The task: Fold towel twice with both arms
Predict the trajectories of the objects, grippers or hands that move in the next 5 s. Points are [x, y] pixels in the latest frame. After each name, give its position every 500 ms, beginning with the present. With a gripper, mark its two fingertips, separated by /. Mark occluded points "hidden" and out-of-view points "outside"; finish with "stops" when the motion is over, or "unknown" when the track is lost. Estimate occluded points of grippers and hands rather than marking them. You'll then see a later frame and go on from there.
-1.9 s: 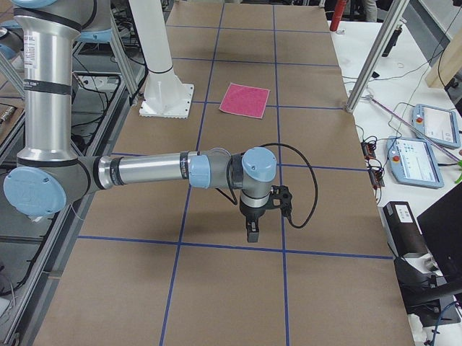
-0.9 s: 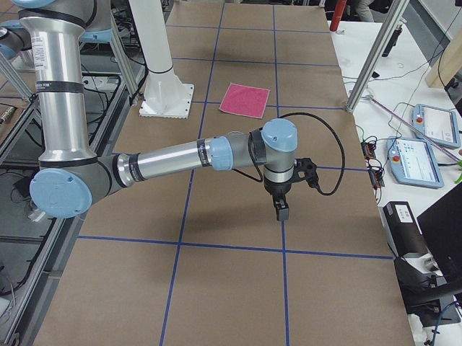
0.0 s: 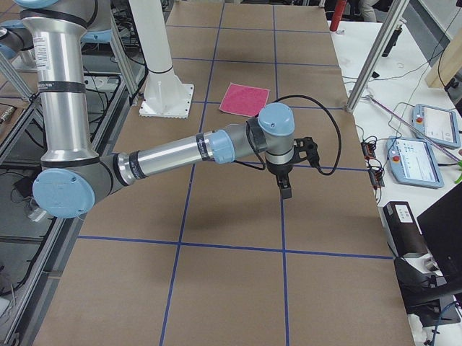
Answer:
robot's left gripper: outside [276, 8]/[273, 13] [264, 33]/[265, 37] [250, 56]/[253, 60] [240, 67]/[243, 71] [232, 77]/[235, 81] [233, 81]/[234, 84] stops
robot's right gripper: [279, 173]/[285, 196] [278, 151]/[280, 173] [269, 130]/[266, 148] [257, 116]/[251, 133] [246, 108]/[237, 124] [239, 104]/[230, 120] stops

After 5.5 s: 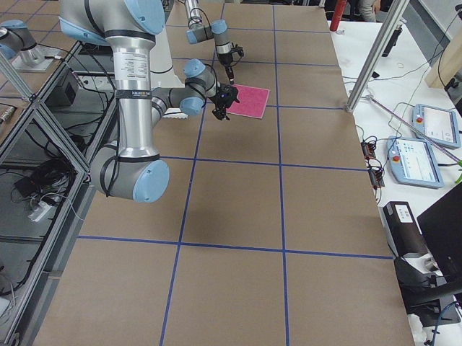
robot's right gripper: [238, 104]/[229, 119] [238, 104]/[229, 119] [238, 104]/[229, 119] [237, 103]/[228, 119] [233, 101]/[225, 117] [229, 99]/[220, 113] [226, 98]/[217, 110] [225, 101]/[216, 111] [224, 103]/[218, 110] stops

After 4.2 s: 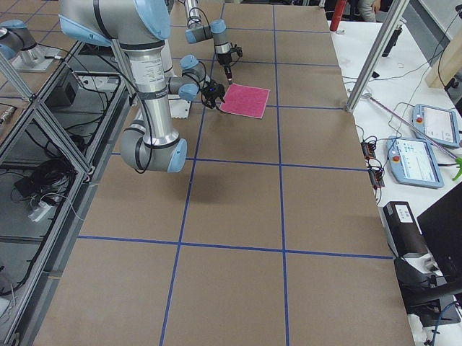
robot's left gripper: [231, 85]/[231, 85] [231, 85]/[231, 85] [231, 85]/[231, 85] [231, 85]/[231, 85] [230, 83]/[230, 83] [228, 79]/[228, 79] [229, 79]/[229, 79] [237, 83]/[237, 83] [244, 82]/[244, 82] [249, 83]/[249, 83] [251, 82]/[251, 83]
robot's right gripper: [224, 104]/[218, 110] [224, 105]/[218, 112] [224, 106]/[219, 111] [223, 107]/[221, 109] [224, 105]/[224, 105] [224, 102]/[224, 102] [228, 106]/[228, 106] [235, 109]/[235, 109] [241, 108]/[241, 108] [245, 106]/[245, 106] [249, 106]/[249, 106]

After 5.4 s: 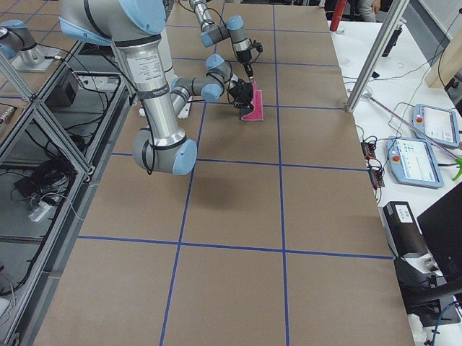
robot's left gripper: [252, 83]/[252, 83] [253, 86]/[254, 86] [254, 87]/[254, 87] [255, 86]/[256, 87] [256, 82]/[258, 86] [251, 81]/[253, 86] [248, 82]/[252, 86] [246, 84]/[251, 87] [244, 86]/[249, 87] [240, 89]/[245, 90] [241, 90]/[244, 91]
robot's right gripper: [252, 108]/[252, 109] [254, 109]/[254, 109] [255, 110]/[255, 110] [258, 110]/[256, 112] [264, 100]/[256, 112] [273, 105]/[266, 118] [284, 121]/[282, 136] [287, 125]/[286, 140] stops

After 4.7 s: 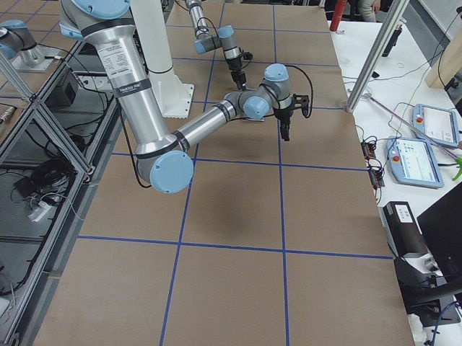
pink and grey towel: [253, 105] [253, 105] [253, 105] [253, 105] [253, 105] [253, 105] [253, 105] [253, 105] [252, 104] [251, 100] [250, 92]
robot's left gripper: [240, 90]/[244, 91] [241, 90]/[245, 91] [242, 89]/[246, 90] [243, 89]/[246, 90] [243, 89]/[247, 90] [244, 90]/[246, 90] [244, 90]/[246, 90] [245, 90]/[245, 90] [246, 89]/[246, 89] [247, 87]/[247, 87] [246, 76]/[246, 76]
robot's right gripper: [288, 125]/[287, 140] [288, 124]/[287, 140] [288, 124]/[287, 140] [288, 124]/[287, 140] [287, 125]/[287, 140] [288, 124]/[287, 140] [287, 124]/[287, 140] [287, 125]/[286, 140] [292, 132]/[293, 148] [294, 152]/[298, 169] [294, 157]/[298, 175]

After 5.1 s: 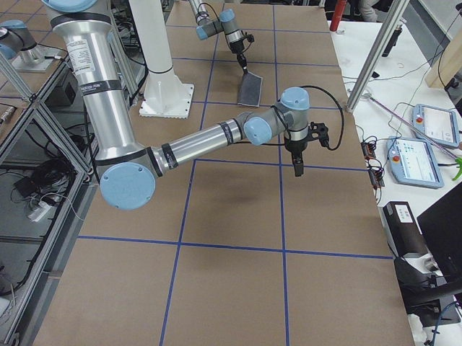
pink and grey towel: [250, 89] [250, 91] [250, 93] [250, 95] [250, 97] stops
robot's left gripper: [246, 73]/[246, 74] [247, 76]/[247, 76] [250, 82]/[250, 82] [250, 88]/[250, 89] [246, 91]/[246, 91] [244, 94]/[244, 94] [244, 97]/[244, 97] [243, 98]/[243, 98] [244, 99]/[244, 100] [244, 87]/[244, 92] [256, 64]/[254, 71]
robot's right gripper: [294, 157]/[298, 175] [293, 163]/[298, 181] [293, 165]/[297, 184] [293, 165]/[297, 184] [293, 165]/[297, 184] [293, 165]/[298, 184] [293, 165]/[298, 184] [293, 165]/[298, 184] [293, 165]/[298, 184] [293, 166]/[297, 185] [289, 188]/[295, 209]

